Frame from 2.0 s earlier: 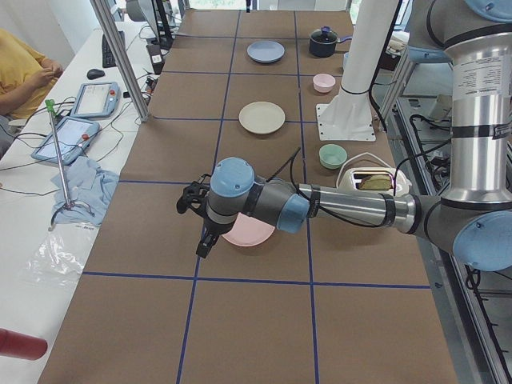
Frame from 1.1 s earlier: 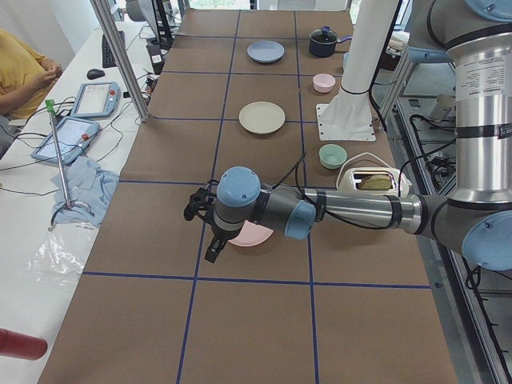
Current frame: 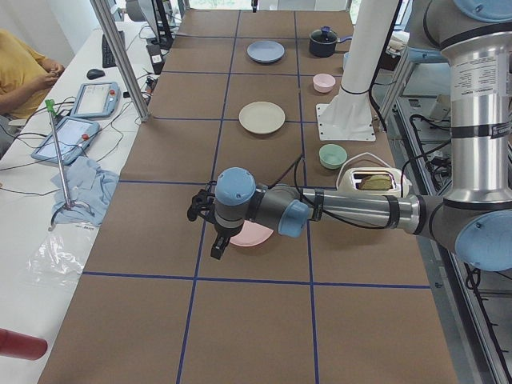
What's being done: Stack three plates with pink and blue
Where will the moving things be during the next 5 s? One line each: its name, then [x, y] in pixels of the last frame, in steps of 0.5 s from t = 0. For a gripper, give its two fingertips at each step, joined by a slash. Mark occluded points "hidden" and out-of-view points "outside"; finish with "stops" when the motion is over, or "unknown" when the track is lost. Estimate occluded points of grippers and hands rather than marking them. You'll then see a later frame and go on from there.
pink plate: [249, 220] [249, 220] [249, 220] [249, 220] [250, 220] [252, 220] [252, 217] [248, 189] [250, 151] [257, 124] [261, 109]
robot's left gripper: [219, 253]/[232, 228] [226, 249]/[235, 225] [234, 251]/[244, 229] [240, 251]/[249, 229] [240, 254]/[249, 235] [242, 249]/[245, 243] [242, 243]/[243, 241] [238, 213]/[239, 212] [242, 174]/[242, 172] [256, 135]/[256, 134] [261, 126]/[261, 125]

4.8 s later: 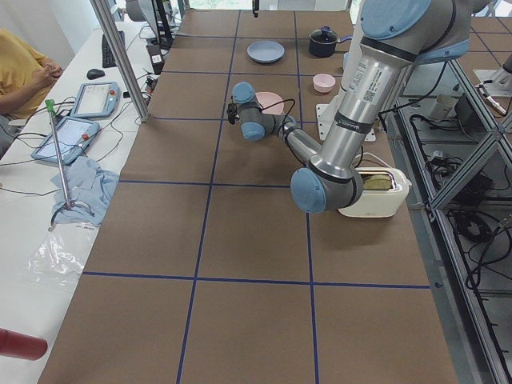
blue plate: [266, 51] [266, 51] [266, 51] [266, 51] [266, 51] [263, 52] [258, 52] [254, 53] [251, 60] [252, 78] [258, 97]
robot's left gripper: [259, 126]/[259, 126] [262, 126]/[262, 124] [262, 123]/[262, 115] [259, 118]/[260, 101] [258, 120]/[260, 102] [258, 121]/[260, 104] [258, 122]/[260, 104] [257, 121]/[258, 104] [251, 133]/[254, 116] [242, 151]/[247, 133] [241, 154]/[246, 136]
robot's right gripper: [256, 17]/[255, 13] [257, 17]/[255, 14] [258, 22]/[257, 19] [261, 30]/[259, 26] [258, 36]/[256, 31] [259, 44]/[257, 40] [259, 45]/[258, 44] [256, 43]/[256, 43] [250, 48]/[250, 48] [253, 68]/[253, 68] [266, 90]/[266, 90]

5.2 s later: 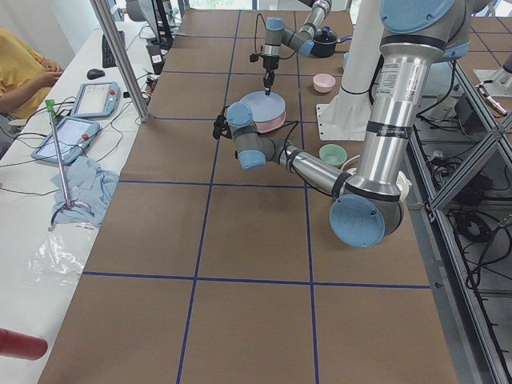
robot's left gripper: [241, 154]/[247, 136] [242, 155]/[247, 136] [242, 153]/[247, 135] [240, 159]/[246, 141] [231, 186]/[241, 168] [215, 234]/[230, 214] [210, 261]/[226, 239] stops
robot's right gripper: [268, 95]/[268, 94] [270, 96]/[271, 96] [270, 97]/[272, 95] [263, 82]/[268, 78] [253, 53]/[255, 48] [254, 24]/[252, 18] [258, 15]/[255, 9] [257, 15]/[254, 9] [256, 15]/[254, 9] stops

